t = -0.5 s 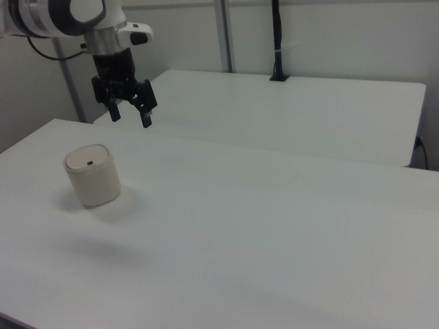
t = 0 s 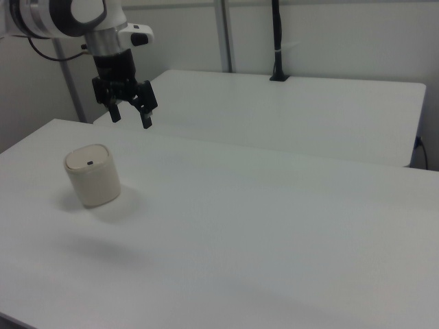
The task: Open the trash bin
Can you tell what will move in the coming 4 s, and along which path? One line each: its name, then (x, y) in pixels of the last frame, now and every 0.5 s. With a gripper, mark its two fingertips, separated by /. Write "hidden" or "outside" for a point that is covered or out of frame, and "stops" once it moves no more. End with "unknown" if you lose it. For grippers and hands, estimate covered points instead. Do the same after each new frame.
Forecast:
small beige trash bin: (93, 175) (93, 175) (93, 175) (93, 175) (92, 175) (92, 175) (91, 172) (90, 168) (90, 166)
gripper: (148, 127)/(120, 121) (148, 127)/(120, 122) (135, 134)/(130, 133) (104, 140)/(103, 140) (85, 151)/(84, 151) (86, 163)/(85, 163) (87, 157)/(87, 157) (109, 126)/(101, 127) (142, 124)/(114, 121)

